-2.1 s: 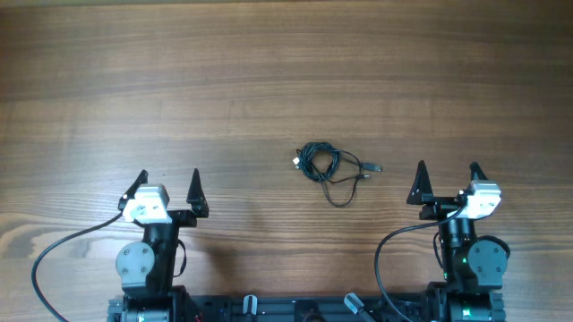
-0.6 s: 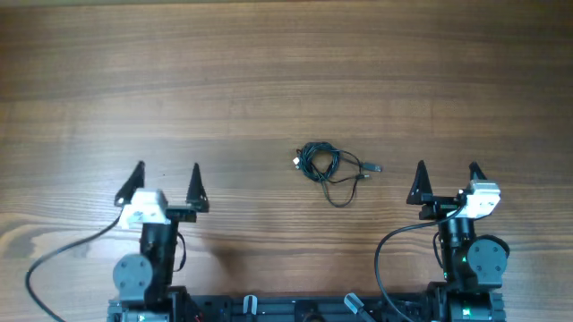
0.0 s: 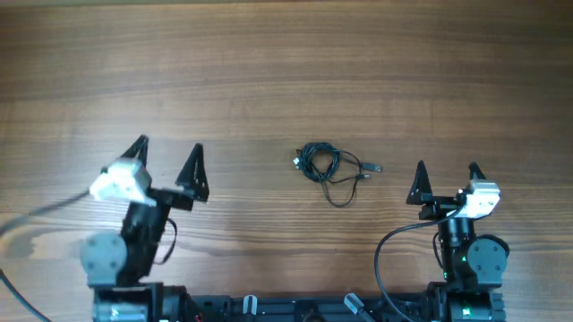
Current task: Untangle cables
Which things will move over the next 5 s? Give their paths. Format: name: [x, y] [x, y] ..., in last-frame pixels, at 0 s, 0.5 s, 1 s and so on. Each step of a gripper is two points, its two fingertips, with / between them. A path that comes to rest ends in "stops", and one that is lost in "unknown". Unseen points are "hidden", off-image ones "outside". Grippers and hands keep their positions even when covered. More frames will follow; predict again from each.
black cable bundle: [328, 166] [328, 166] [328, 166] [328, 166] [328, 166] [327, 167] [325, 167] [318, 157] [279, 155] [292, 165] [321, 185]
robot's left gripper: [148, 134]/[199, 142] [214, 117]/[255, 123] [262, 115]/[305, 129] [273, 121]/[314, 133] [284, 135]/[316, 143] [296, 148]/[316, 153] [302, 153]/[302, 153] [301, 133]/[301, 133] [258, 132]/[258, 132] [294, 147]/[294, 147] [319, 158]/[319, 158]
robot's right gripper: [421, 162]/[470, 164] [421, 162]/[470, 164] [421, 162]/[470, 164] [421, 162]/[470, 164] [421, 162]/[470, 164] [421, 162]/[470, 164] [421, 162]/[470, 164] [421, 162]/[470, 164] [410, 163]/[421, 170] [369, 161]/[393, 156] [338, 189]/[338, 180]

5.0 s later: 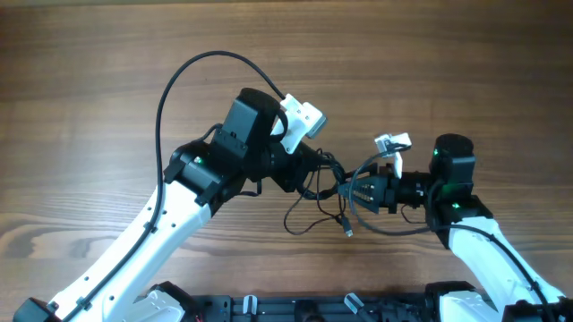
black cable bundle: [321, 185] [317, 187] [305, 211] [305, 211] [298, 194] [294, 158] [302, 143] [294, 146] [292, 150] [293, 146] [288, 128]
robot's left gripper: [319, 158]/[319, 158] [303, 138]/[303, 138] [288, 125]/[290, 125] [275, 198]/[305, 197] [294, 221]/[295, 221] [272, 150]/[272, 150] [303, 150]/[303, 150] [286, 147]/[286, 147] [275, 151]/[275, 151] [288, 158]/[288, 158] [309, 139]/[310, 139]
robot's right gripper: [338, 189]/[338, 180] [333, 175]/[333, 174] [332, 177]/[335, 169] [333, 169]/[350, 169] [335, 164]/[354, 169] [335, 168]/[344, 170] [346, 154]/[352, 157] [342, 150]/[363, 154] [329, 163]/[347, 157] [322, 162]/[348, 161] [325, 172]/[348, 180]

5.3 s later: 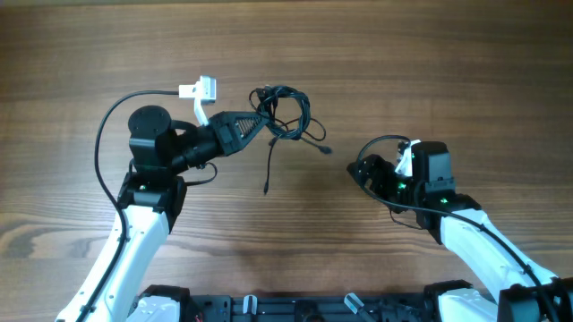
black cable bundle: [285, 117] [256, 145] [262, 168] [280, 169] [285, 158] [304, 162] [320, 167] [339, 156] [336, 159] [330, 158] [303, 148]
robot's left gripper: [267, 116]/[267, 116] [239, 145]/[239, 145] [248, 173]/[248, 173] [273, 182]/[273, 182] [271, 153]/[271, 152] [277, 154]/[277, 154] [306, 192]/[306, 192] [282, 170]/[306, 160] [316, 164]/[324, 160] [316, 157]/[317, 157] [290, 147]/[290, 147]
robot's right gripper: [350, 168]/[372, 187] [313, 174]/[329, 163] [290, 174]/[318, 176] [306, 152]/[334, 165] [363, 144]/[383, 174] [316, 158]/[334, 151] [319, 165]/[327, 154] [344, 147]/[345, 148] [339, 155]/[340, 156] [331, 150]/[346, 161] [303, 179]/[327, 158]

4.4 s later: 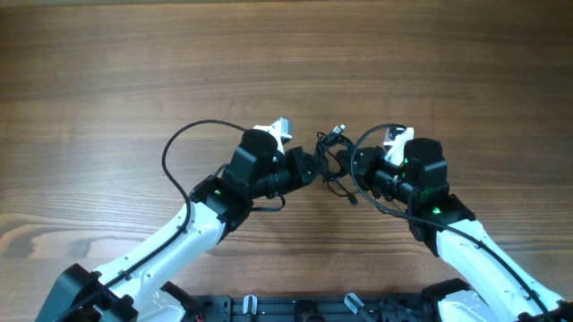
black cable bundle: [337, 160] [302, 150] [307, 140] [310, 133] [305, 132] [292, 127] [301, 141] [322, 167] [324, 167] [330, 180] [329, 176]
robot's left gripper: [324, 163]/[324, 163] [287, 151]/[287, 150] [308, 143]/[308, 143] [294, 138]/[294, 137] [297, 147]/[297, 147] [303, 151]/[304, 151] [271, 139]/[271, 138] [305, 165]/[305, 165] [304, 162]/[304, 162] [309, 180]/[309, 180] [310, 174]/[311, 174]
robot's right gripper: [338, 154]/[340, 157] [312, 174]/[333, 156] [300, 160]/[332, 145] [307, 173]/[307, 173] [309, 153]/[310, 153] [300, 162]/[304, 159] [308, 186]/[318, 168] [302, 169]/[314, 158] [328, 147]/[328, 147] [365, 104]/[365, 103] [324, 164]/[330, 157]

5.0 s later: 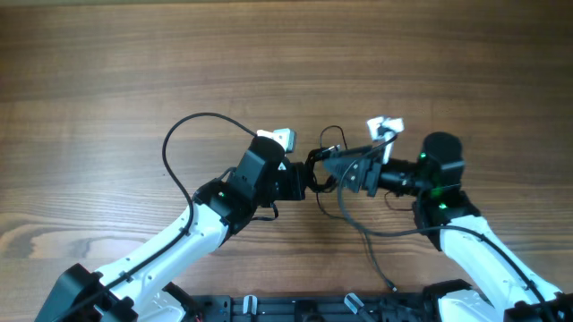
black cable bundle: [329, 176] [309, 178] [290, 180] [293, 178] [296, 175] [294, 173] [292, 170] [285, 171] [290, 174] [300, 165] [294, 165]
robot's left gripper: [310, 174]/[311, 174] [311, 178]/[311, 178] [271, 179]/[271, 179] [283, 174]/[283, 174] [281, 174]/[281, 174] [274, 172]/[274, 172] [291, 175]/[291, 175] [277, 171]/[277, 171] [286, 177]/[286, 177] [273, 173]/[273, 173] [272, 172]/[272, 172]
robot's right gripper: [324, 164]/[330, 157] [315, 170]/[324, 168] [301, 168]/[310, 162] [283, 172]/[295, 165] [284, 171]/[298, 165] [276, 181]/[288, 172] [284, 164]/[288, 163] [313, 156]/[317, 154] [290, 162]/[302, 156] [344, 129]/[344, 129] [378, 131]/[386, 140]

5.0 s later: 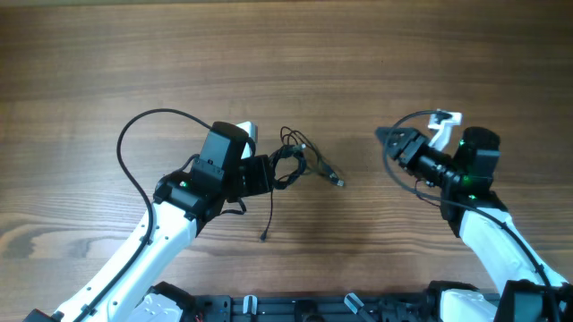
black cable bundle: [294, 165] [296, 165] [295, 165] [288, 165] [293, 165] [306, 167] [315, 168] [330, 168] [329, 176] [325, 193] [320, 183]
robot's left gripper: [272, 172]/[272, 172] [279, 168]/[279, 168] [276, 172]/[276, 172] [282, 174]/[283, 174] [286, 170]/[287, 170] [287, 177]/[287, 177] [286, 180]/[286, 180] [313, 171]/[313, 171] [306, 171]/[330, 183] [320, 180]/[320, 180] [302, 165]/[302, 165]
robot's right gripper: [378, 131]/[386, 140] [315, 171]/[315, 171] [349, 144]/[356, 152] [312, 165]/[312, 165] [327, 166]/[338, 175] [326, 142]/[326, 142] [391, 126]/[394, 131] [336, 160]/[342, 153] [335, 165]/[336, 165] [333, 179]/[333, 177] [329, 168]/[340, 155]

